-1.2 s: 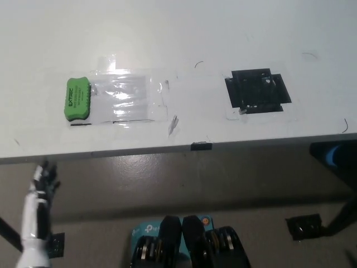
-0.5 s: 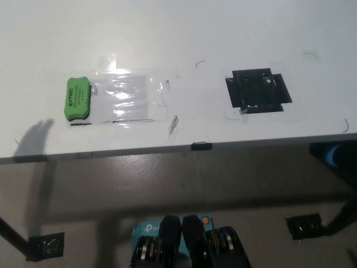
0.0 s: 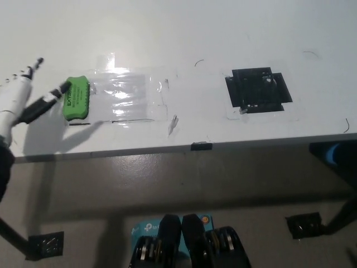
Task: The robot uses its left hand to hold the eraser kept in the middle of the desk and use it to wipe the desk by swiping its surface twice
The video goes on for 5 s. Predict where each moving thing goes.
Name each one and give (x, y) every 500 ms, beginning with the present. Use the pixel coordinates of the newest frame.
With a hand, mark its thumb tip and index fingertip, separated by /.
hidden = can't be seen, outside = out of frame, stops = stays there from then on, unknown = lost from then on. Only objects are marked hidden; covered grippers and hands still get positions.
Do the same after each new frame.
green whiteboard eraser: (78, 99) (78, 99) (78, 99) (78, 99) hidden (75, 100) (88, 100) (136, 101) (206, 108) (240, 115) (222, 111)
left robot hand: (69, 84)/(41, 60) (96, 89)/(68, 52) (108, 82)/(81, 41) (122, 103)/(95, 70) (124, 112)/(97, 81) (125, 116)/(96, 88) (138, 110)/(108, 85) (184, 116)/(156, 88) (250, 143)/(229, 104) (281, 162)/(264, 117) (263, 153)/(245, 111)

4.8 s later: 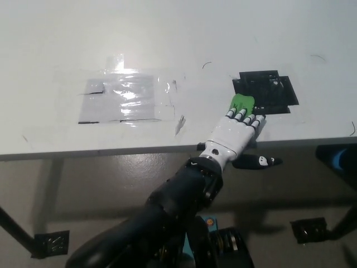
green whiteboard eraser: (240, 115) (195, 104) (128, 100) (73, 107) (69, 108) (76, 111) (79, 112) stops
left robot hand: (281, 161)/(264, 117) (235, 141)/(217, 102) (171, 125)/(148, 92) (122, 125)/(94, 95) (119, 125)/(91, 96) (118, 83)/(89, 51) (117, 21)/(77, 0) (104, 153)/(83, 120) (71, 189)/(66, 183) (67, 192)/(69, 183) (63, 188)/(68, 179)

